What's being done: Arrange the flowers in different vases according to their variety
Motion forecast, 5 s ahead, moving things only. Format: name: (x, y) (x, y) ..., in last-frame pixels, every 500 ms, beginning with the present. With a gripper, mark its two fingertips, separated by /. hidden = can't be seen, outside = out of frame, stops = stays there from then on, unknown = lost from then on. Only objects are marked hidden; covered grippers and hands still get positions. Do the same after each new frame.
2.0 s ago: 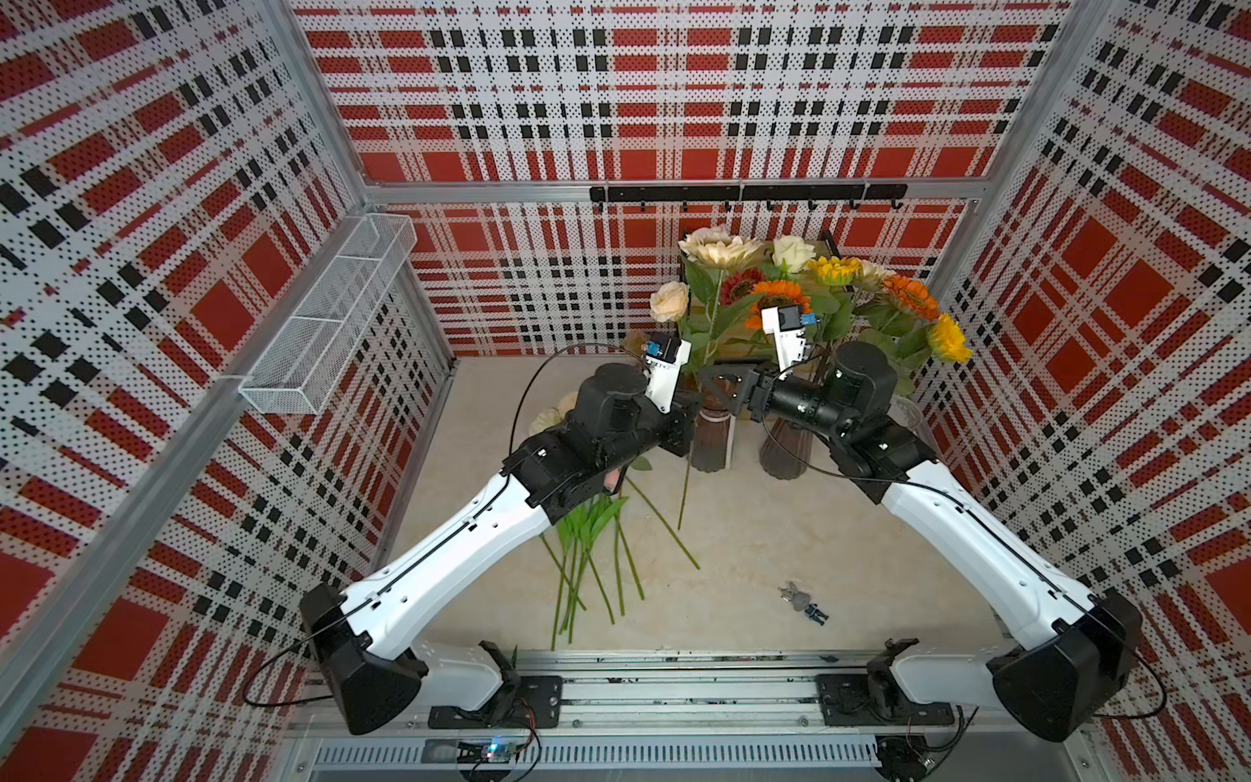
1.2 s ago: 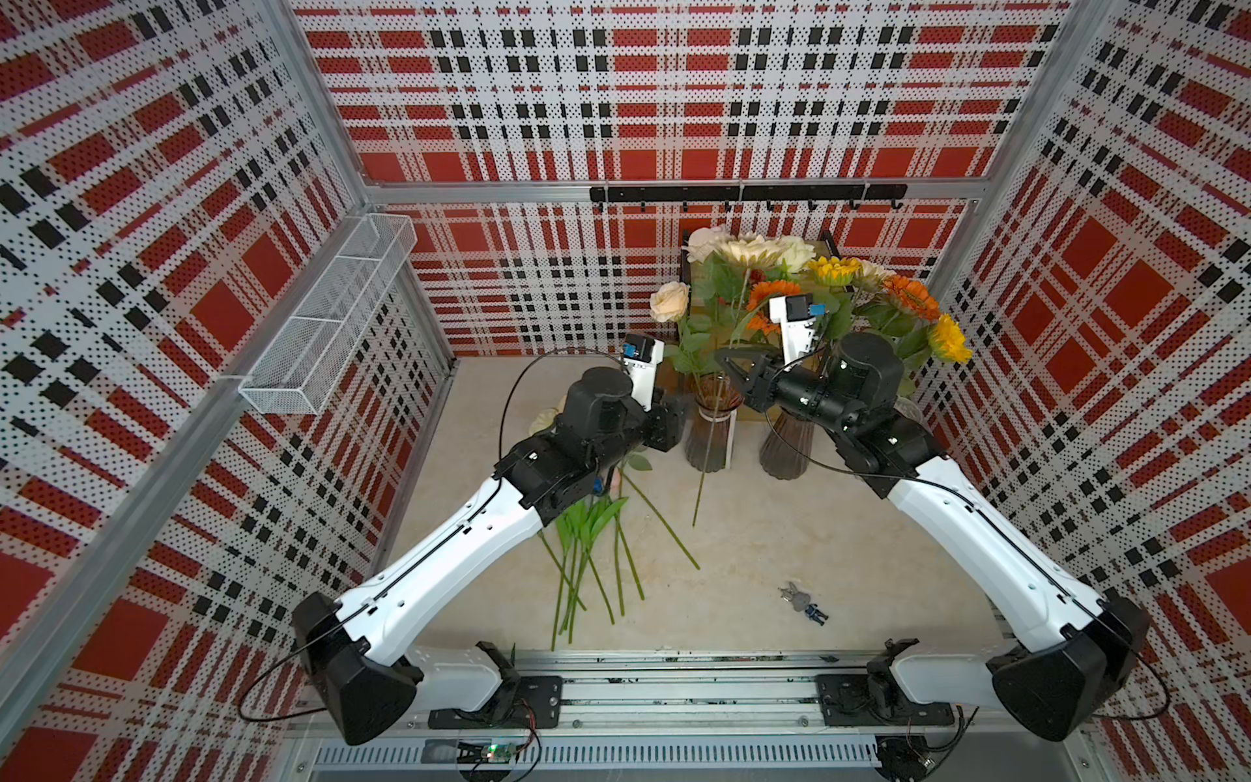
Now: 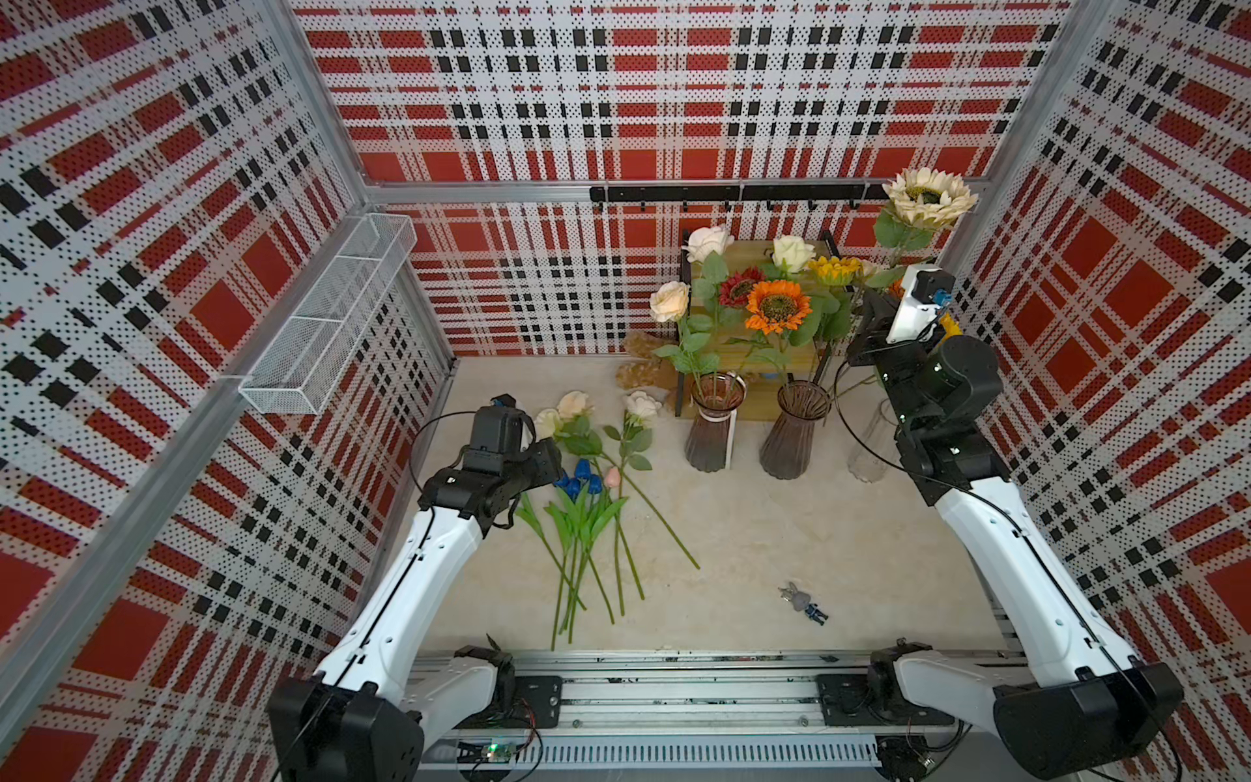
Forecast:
cream sunflower: (909, 244) (954, 199) (878, 271) (866, 309) stops
blue tulip: (575, 536) (575, 536) (575, 536) (575, 536) (575, 536) (575, 536) (579, 536) (577, 508) (586, 443) (618, 428) (629, 427)
robot's left gripper: (527, 464)/(558, 455) (528, 471)/(558, 462) (533, 489)/(562, 478) (552, 516)/(574, 508) (573, 536)/(589, 531) (570, 540)/(585, 535) (577, 542)/(583, 540) (580, 526)/(582, 525) (590, 463)/(591, 463) (627, 450)/(628, 450) (635, 451)/(636, 451)
robot's right gripper: (868, 291)/(873, 291) (890, 252)/(896, 251) (835, 324)/(854, 325) (844, 335)/(901, 344) (839, 361)/(892, 372) (835, 362)/(887, 373) (771, 392)/(817, 393) (722, 434)/(765, 433) (663, 471)/(699, 467) (623, 480)/(650, 475) (624, 480)/(639, 476)

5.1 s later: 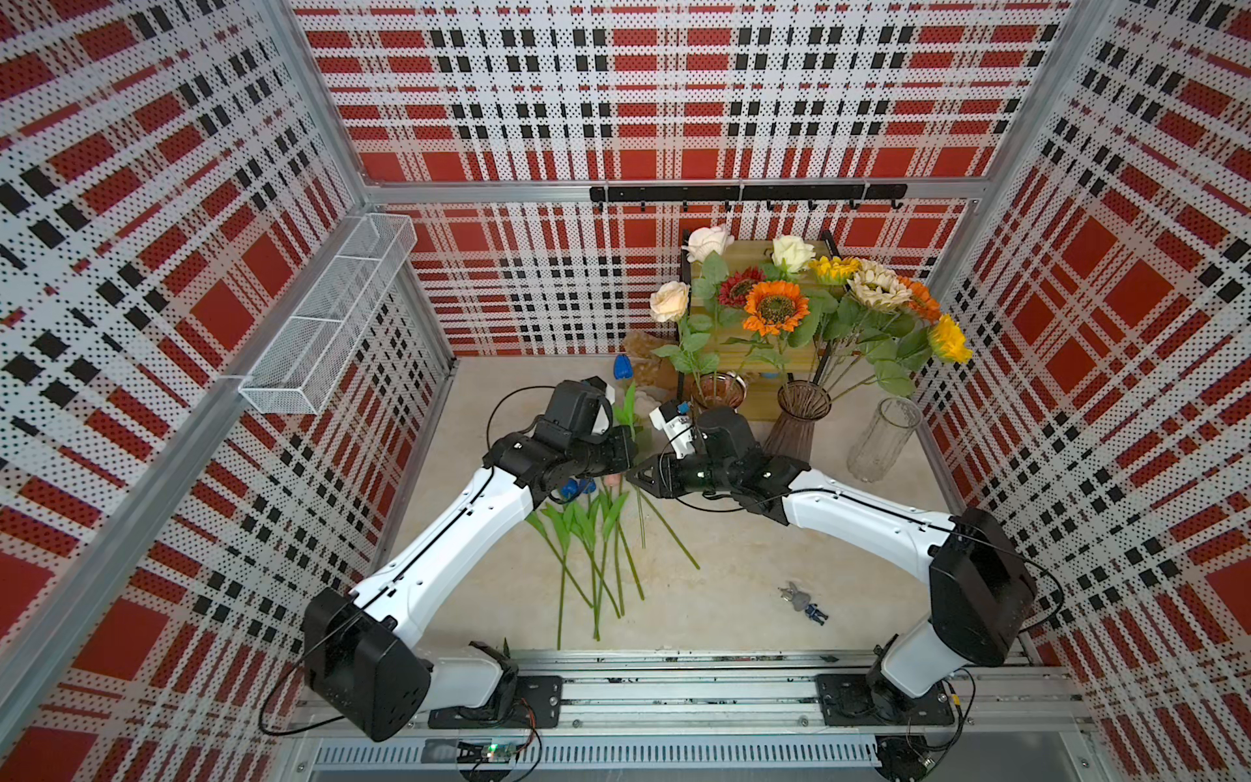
blue tulip: (629, 426) (649, 390) (684, 354) (780, 315) (868, 299) (959, 301) (1056, 303) (1028, 307) (1018, 317) (1007, 317) (973, 349)
blue tulip: (565, 545) (565, 545) (565, 545) (565, 545) (566, 545) (569, 532) (573, 508) (571, 493) (565, 465) (549, 420) (553, 416)
robot's left gripper: (636, 451)/(637, 451) (588, 446)/(612, 438) (549, 540)/(573, 528) (550, 549)/(568, 543) (562, 548)/(574, 545) (572, 528)/(577, 527) (572, 492)/(577, 491) (565, 478)/(571, 476) (566, 475)/(571, 474) (551, 433)/(558, 431) (556, 434)/(562, 431)
robot's right gripper: (626, 478)/(635, 476) (628, 460)/(630, 460) (683, 403)/(686, 402) (775, 370)/(779, 369) (838, 372)/(842, 371) (921, 389)/(926, 390) (1003, 362)/(1009, 363) (979, 356)/(983, 358) (972, 365)/(976, 366) (964, 350)/(967, 352) (935, 359)/(937, 360)

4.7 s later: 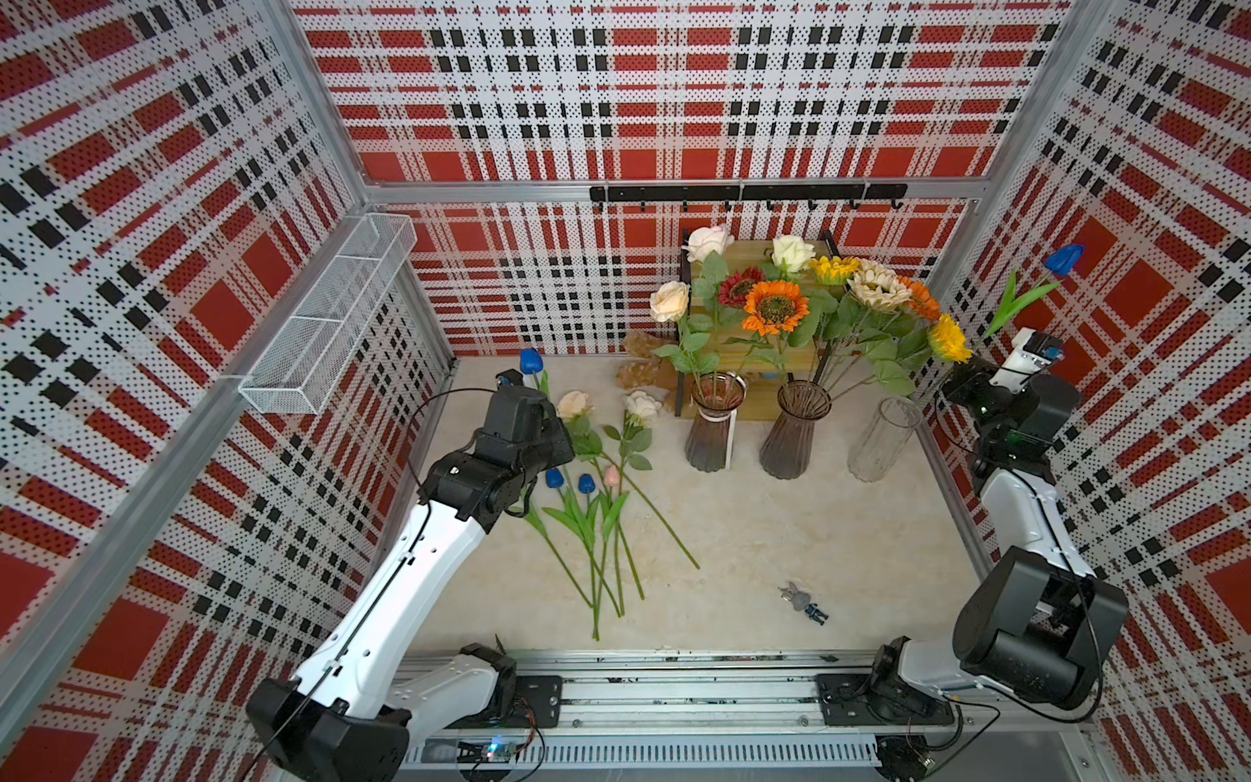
blue tulip: (1005, 319) (953, 370) (911, 413) (913, 424) stops
blue tulip: (547, 420) (557, 413) (569, 405) (595, 397) (635, 388) (661, 386) (669, 390) (669, 383) (698, 354) (751, 334) (842, 319)
robot's left gripper: (552, 435)/(559, 433) (557, 433)/(564, 430) (572, 419)/(578, 417) (597, 408)/(604, 407) (638, 400)/(645, 400) (662, 400)/(669, 400) (666, 407)/(674, 406) (652, 403)/(681, 401) (532, 469)/(564, 455) (539, 550)/(566, 536) (551, 549)/(563, 543)
robot's right gripper: (959, 352)/(962, 354) (913, 359)/(915, 360) (911, 371)/(953, 388) (929, 412)/(982, 440) (815, 441)/(849, 441) (683, 451)/(708, 440) (665, 432)/(684, 424) (665, 425)/(667, 424) (688, 403)/(690, 403) (740, 377)/(743, 376) (818, 362)/(822, 361)

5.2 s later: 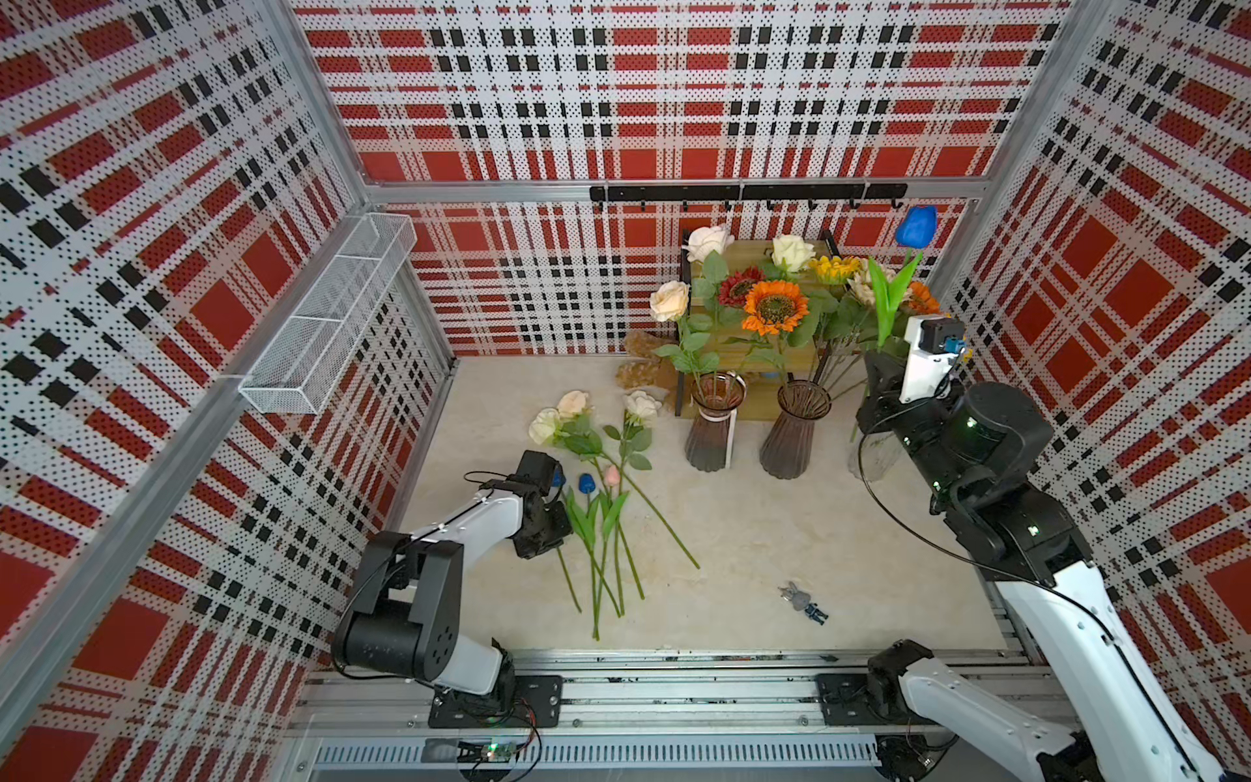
blue tulip: (885, 313) (920, 313) (954, 313) (979, 314) (970, 319) (936, 366) (901, 409) stops
blue tulip: (551, 528) (546, 472) (540, 416) (535, 372) (532, 377) (543, 375) (547, 375) (572, 371) (626, 360) (654, 347) (665, 350)
robot's left gripper: (556, 544)/(558, 543) (562, 434)/(564, 434) (548, 384)/(550, 383) (551, 404)/(552, 403) (549, 409)/(551, 408) (562, 409)/(563, 409) (564, 409)/(566, 408) (575, 407)/(577, 406) (636, 396)/(638, 395) (665, 383)/(667, 383) (673, 384)/(675, 384)
robot's right gripper: (869, 355)/(874, 354) (946, 369)/(951, 370) (964, 356)/(968, 358) (948, 343)/(951, 344) (939, 347)/(942, 348) (923, 353)/(949, 360) (916, 341)/(967, 355) (940, 348)/(1003, 369) (931, 337)/(988, 351) (702, 425)/(729, 412) (674, 415)/(695, 405)

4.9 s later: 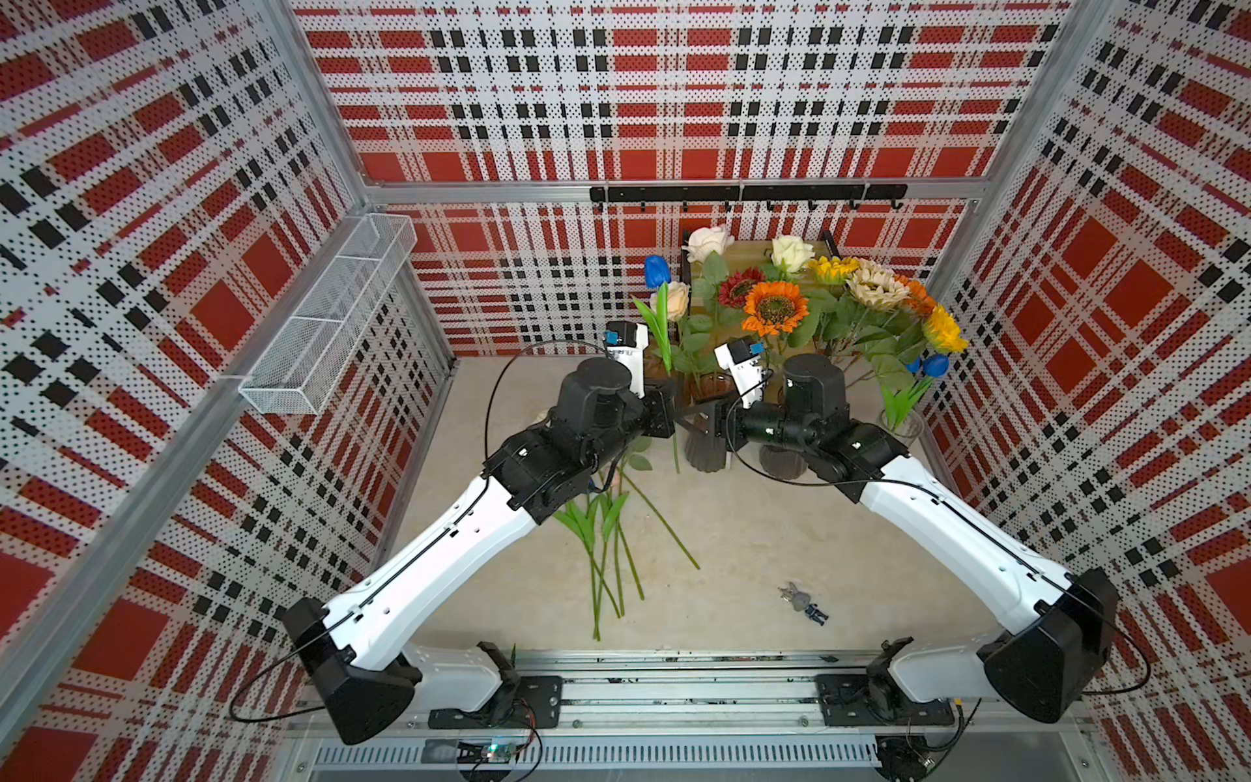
blue tulip: (665, 350) (668, 354) (677, 355) (698, 349) (788, 301) (838, 288) (848, 287) (917, 291) (970, 318) (980, 348) (986, 342)
blue tulip: (590, 540) (590, 540) (590, 540) (590, 540) (590, 540) (590, 540) (590, 540) (590, 540) (598, 482) (544, 384) (525, 371)
robot's left gripper: (674, 385)/(675, 385) (670, 387)/(672, 387) (683, 391)/(684, 391) (606, 388)/(638, 383) (567, 542)/(593, 533) (581, 573)/(599, 568) (584, 576)/(595, 573) (586, 576)/(593, 575) (606, 510)/(607, 510) (563, 424)/(564, 424) (546, 419)/(547, 419)
robot's right gripper: (675, 416)/(696, 405) (675, 414)/(696, 403) (673, 412)/(683, 406) (689, 400)/(692, 399) (770, 358)/(773, 357) (814, 349)/(818, 349) (824, 347)/(827, 346) (872, 345)/(876, 345) (941, 364)/(945, 365) (951, 385)/(955, 386) (950, 370)/(953, 372)

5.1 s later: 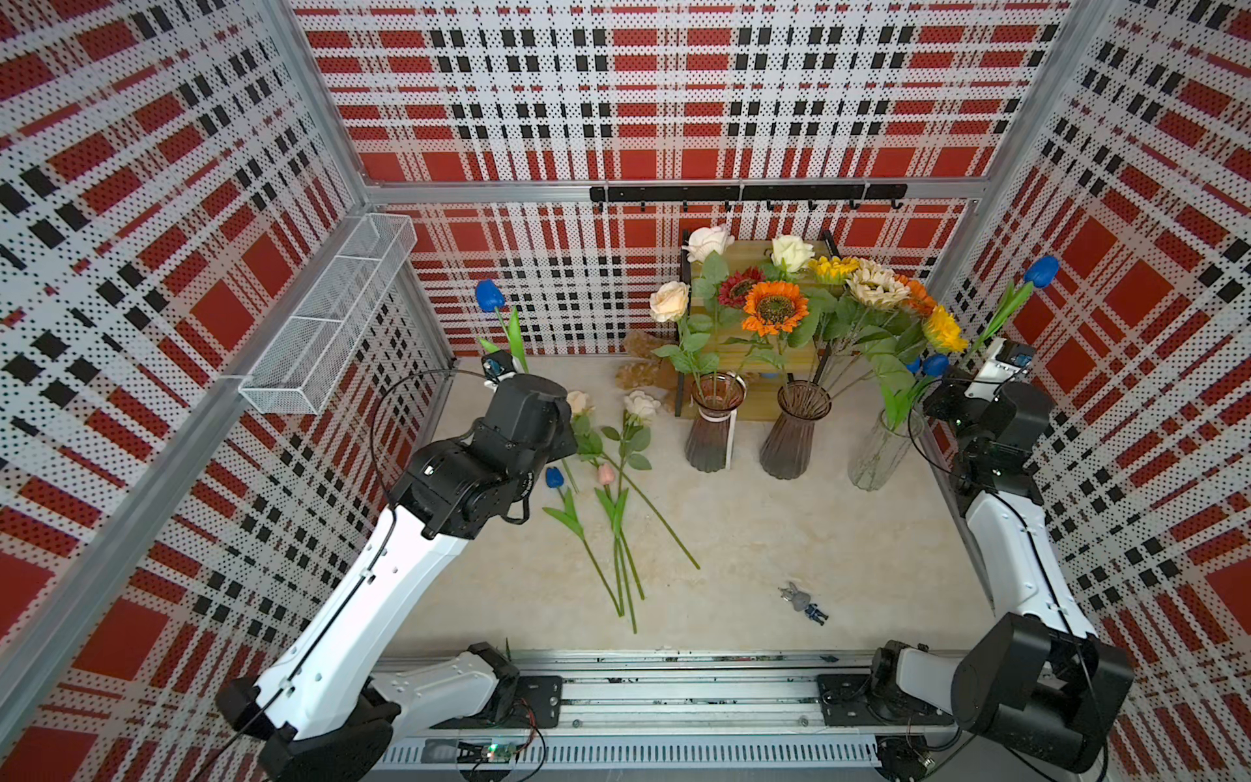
blue tulip: (987, 340) (970, 348) (919, 413) stops
blue tulip: (524, 371) (530, 371) (547, 373) (618, 375) (690, 368) (696, 366) (696, 370) (696, 373) stops
robot's left gripper: (547, 420)/(548, 420) (554, 424)/(555, 424) (567, 424)/(568, 424) (630, 425)/(631, 425) (699, 424)/(700, 424) (704, 422)/(705, 422) (698, 427)/(699, 427) (703, 429)/(704, 429) (703, 430)/(704, 430) (706, 429)/(707, 429) (713, 434)/(714, 434)
robot's right gripper: (948, 369)/(952, 370) (934, 373)/(938, 374) (905, 392)/(956, 415) (866, 439)/(913, 464) (724, 454)/(758, 450) (698, 447)/(727, 440) (701, 444)/(731, 437) (697, 444)/(723, 437) (697, 445)/(720, 439) (698, 464)/(719, 457) (696, 459)/(708, 454)

